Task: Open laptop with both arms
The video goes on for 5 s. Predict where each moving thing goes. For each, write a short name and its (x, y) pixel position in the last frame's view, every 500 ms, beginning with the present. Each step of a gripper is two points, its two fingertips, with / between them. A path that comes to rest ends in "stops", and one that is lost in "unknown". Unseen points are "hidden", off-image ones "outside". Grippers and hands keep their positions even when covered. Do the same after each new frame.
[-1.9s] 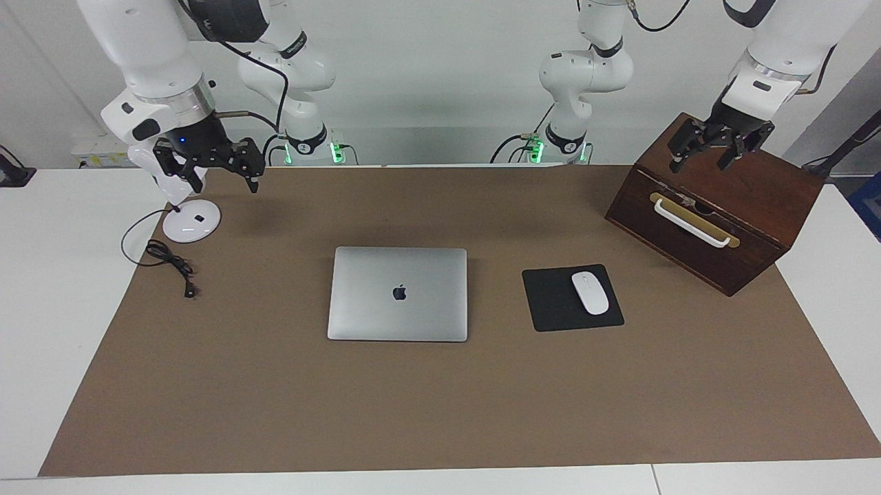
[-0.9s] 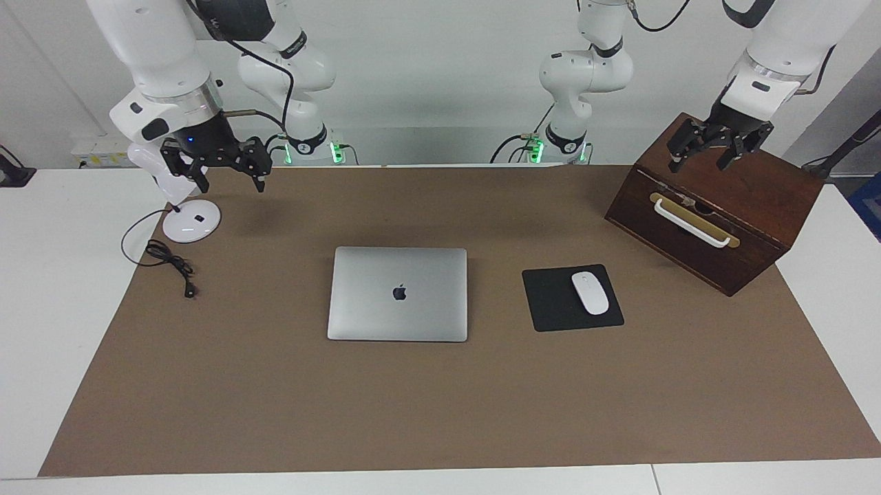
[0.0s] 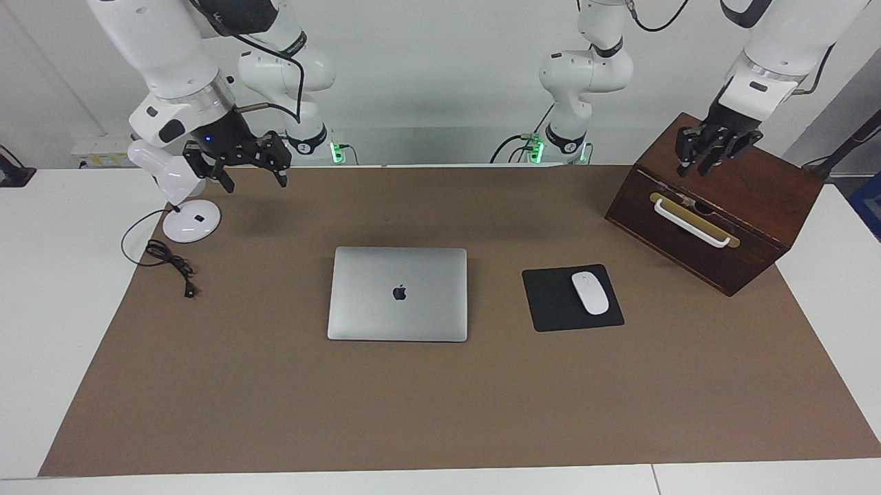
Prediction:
robot's left gripper: (685, 174)/(703, 172) (696, 179)/(696, 179) (682, 195)/(683, 195) (636, 212)/(636, 212) (578, 217)/(579, 217) (535, 217)/(535, 217) (502, 220)/(503, 220) (479, 231)/(479, 231) (470, 241)/(470, 241) (464, 252)/(465, 252) (462, 261)/(462, 261)
robot's right gripper: (234, 189)/(283, 184) (277, 204)/(324, 196) (303, 201)/(348, 192) (325, 208)/(367, 198) (337, 217)/(375, 206) (352, 228)/(385, 215) (358, 236)/(389, 223) (365, 245)/(395, 232) stops

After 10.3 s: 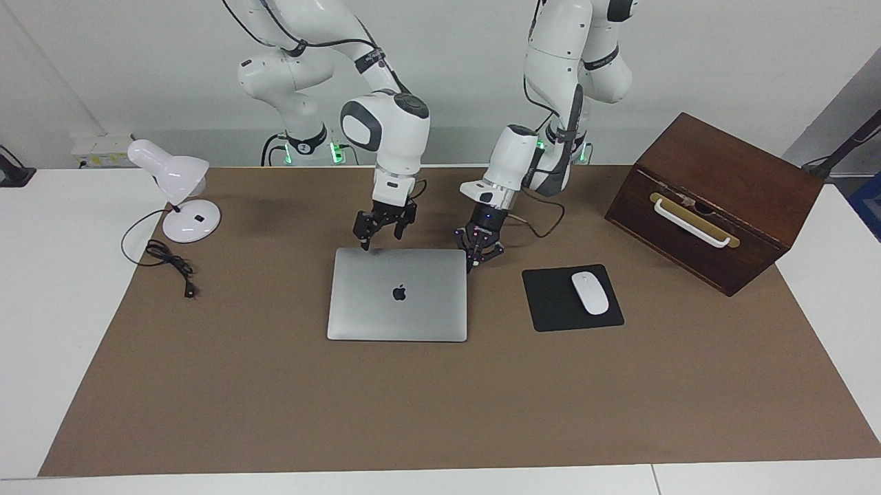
robot's right gripper: (366, 249)/(396, 239) (366, 250)/(396, 240) (367, 251)/(396, 240) (369, 256)/(399, 245) (371, 261)/(401, 250) (373, 264)/(404, 251) (367, 274)/(399, 261) (349, 288)/(385, 275) (335, 304)/(374, 290) (312, 322)/(355, 307) (307, 328)/(351, 313)

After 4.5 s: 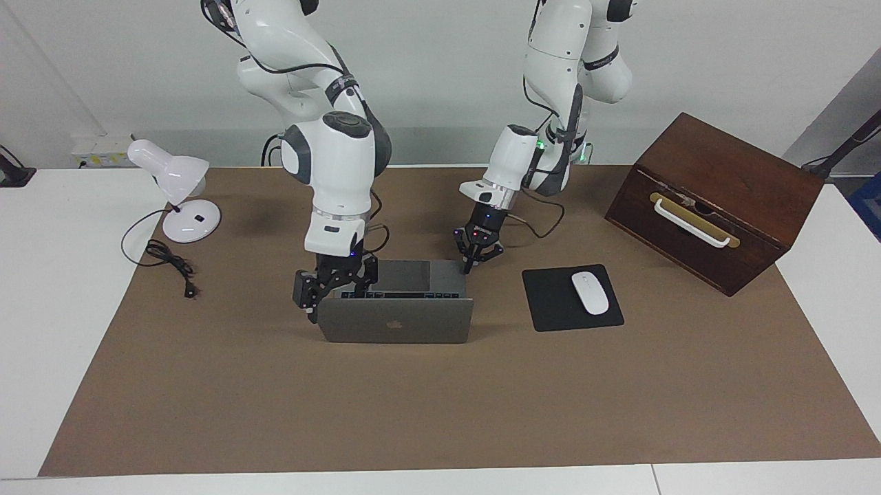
robot's left gripper: (466, 273)/(466, 274) (466, 273)/(466, 274) (466, 273)/(466, 274) (466, 273)/(466, 274) (466, 274)/(466, 274) (459, 267)/(460, 267) (477, 244)/(477, 244) (541, 214)/(541, 214) (569, 201)/(595, 207) (628, 191)/(669, 195) (659, 190)/(698, 191)
robot's right gripper: (312, 323)/(354, 308) (307, 329)/(351, 314) (313, 321)/(356, 306) (305, 266)/(352, 254) (283, 224)/(333, 213) (248, 178)/(299, 174) (239, 153)/(290, 150) (223, 158)/(274, 157) (227, 162)/(278, 161) (235, 164)/(284, 161) (225, 164)/(274, 163)

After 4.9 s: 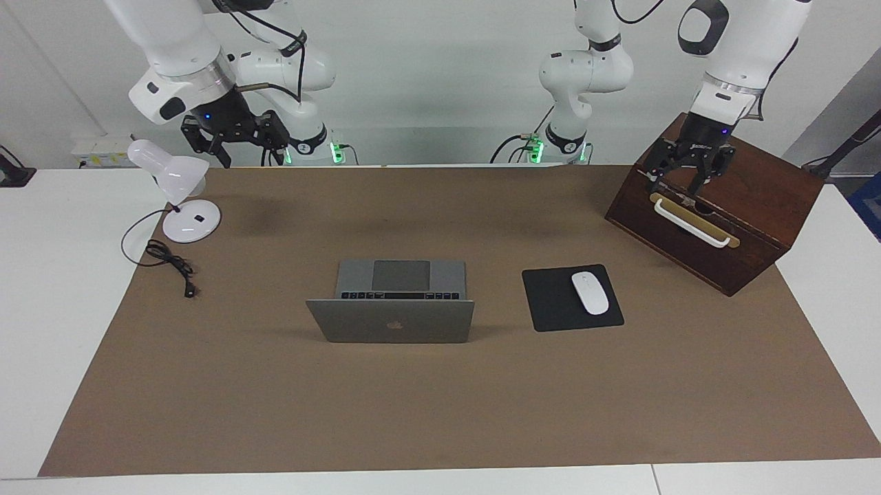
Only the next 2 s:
robot's left gripper: (658, 191)/(697, 191) (674, 170)/(717, 168) (669, 175)/(712, 174) (661, 181)/(704, 180) (661, 174)/(703, 173)
robot's right gripper: (227, 164)/(276, 163) (214, 165)/(262, 165) (191, 165)/(238, 169) stops

